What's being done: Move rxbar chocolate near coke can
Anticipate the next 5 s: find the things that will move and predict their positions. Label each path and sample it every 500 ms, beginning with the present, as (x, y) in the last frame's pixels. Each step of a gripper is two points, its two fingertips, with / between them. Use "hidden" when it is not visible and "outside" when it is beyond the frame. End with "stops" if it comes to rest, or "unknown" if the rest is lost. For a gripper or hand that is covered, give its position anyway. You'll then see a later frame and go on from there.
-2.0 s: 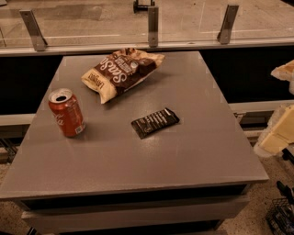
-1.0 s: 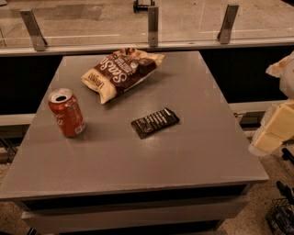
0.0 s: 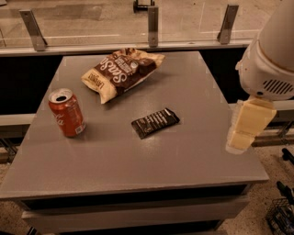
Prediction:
robot gripper with yellow fingers: (234, 150)/(237, 67) (217, 148)/(216, 66) (202, 144)/(197, 66) (191, 142)/(182, 66) (182, 139)/(169, 66) (178, 137)/(162, 67) (177, 135)/(160, 68) (178, 134)/(160, 73) (180, 136)/(162, 79) (182, 137)/(165, 85) (184, 139)/(167, 89)

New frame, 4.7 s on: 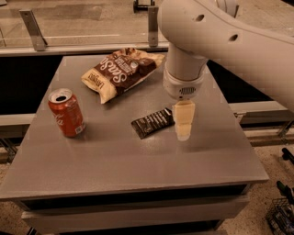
black rxbar chocolate bar: (155, 123) (155, 123) (155, 123) (155, 123) (155, 123) (155, 123) (156, 126) (156, 128) (155, 124) (152, 125) (148, 127)
robot gripper with yellow fingers: (183, 138)/(166, 87) (184, 140)/(167, 90) (183, 141)/(165, 92) (180, 142)/(161, 95) (175, 143)/(156, 98) (175, 144)/(153, 102) (173, 139)/(158, 109) (170, 133)/(163, 116) (169, 129)/(161, 112) (166, 129)/(158, 112) (162, 130)/(154, 114)

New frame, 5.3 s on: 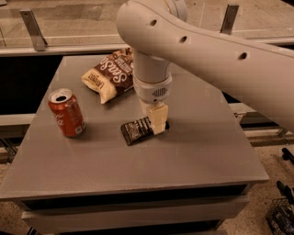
black rxbar chocolate bar: (144, 129) (137, 131) (129, 134) (119, 135) (112, 136) (105, 138) (99, 140) (93, 140) (90, 140) (89, 137) (89, 136)
robot gripper with yellow fingers: (159, 132)/(151, 116) (152, 134)/(143, 118) (144, 135)/(134, 119) (134, 136)/(124, 120) (127, 137)/(117, 122) (120, 139)/(109, 124) (114, 140)/(103, 126) (108, 141)/(97, 126) (105, 141)/(93, 126) (104, 138)/(92, 123) (113, 140)/(90, 112)

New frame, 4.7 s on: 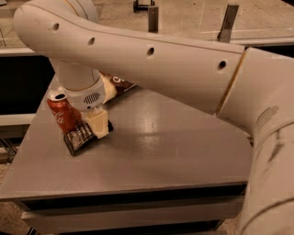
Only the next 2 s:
robot gripper with yellow fingers: (103, 136)/(91, 121) (119, 142)/(89, 108) (125, 140)/(89, 98) (131, 133)/(95, 87) (145, 123)/(109, 73)

